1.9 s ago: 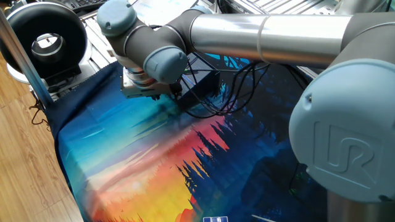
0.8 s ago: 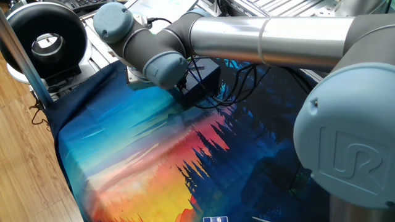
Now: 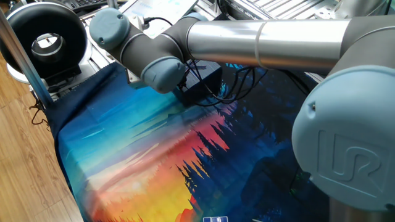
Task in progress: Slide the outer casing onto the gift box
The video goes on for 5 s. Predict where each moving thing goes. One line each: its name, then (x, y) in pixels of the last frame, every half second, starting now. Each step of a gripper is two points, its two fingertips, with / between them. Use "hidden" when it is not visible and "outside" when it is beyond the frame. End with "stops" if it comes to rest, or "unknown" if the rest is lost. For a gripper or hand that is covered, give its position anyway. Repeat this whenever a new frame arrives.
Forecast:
gripper: (164, 81)/(166, 80) (164, 80)/(166, 79) (162, 77)/(164, 76) (166, 63)/(168, 63) (175, 51)/(177, 50) (185, 51)/(187, 50) (191, 53)/(193, 52) (192, 62)/(194, 61) (192, 62)/(194, 61) (186, 68)/(188, 68) (182, 72)/(184, 71)

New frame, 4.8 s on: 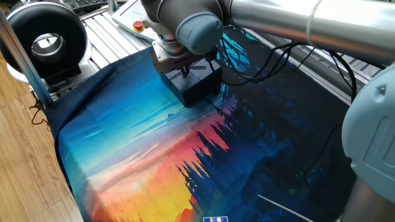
gripper: (185, 70)/(187, 69) (178, 72)/(181, 72) (179, 71)/(181, 70) (180, 64)/(182, 63) (181, 53)/(183, 52) (189, 45)/(191, 44) (191, 51)/(193, 50) (188, 56)/(190, 55) (191, 62)/(194, 62) (195, 60)/(198, 60) (199, 58)/(202, 57)

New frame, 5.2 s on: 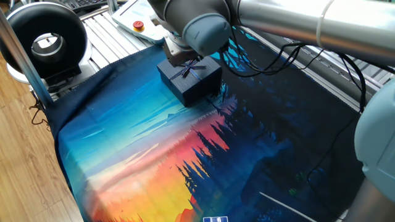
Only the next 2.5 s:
gripper: (200, 58)/(202, 57) (203, 60)/(205, 59) (204, 62)/(206, 61) (201, 64)/(203, 63) (200, 61)/(202, 60) (184, 70)/(186, 70)

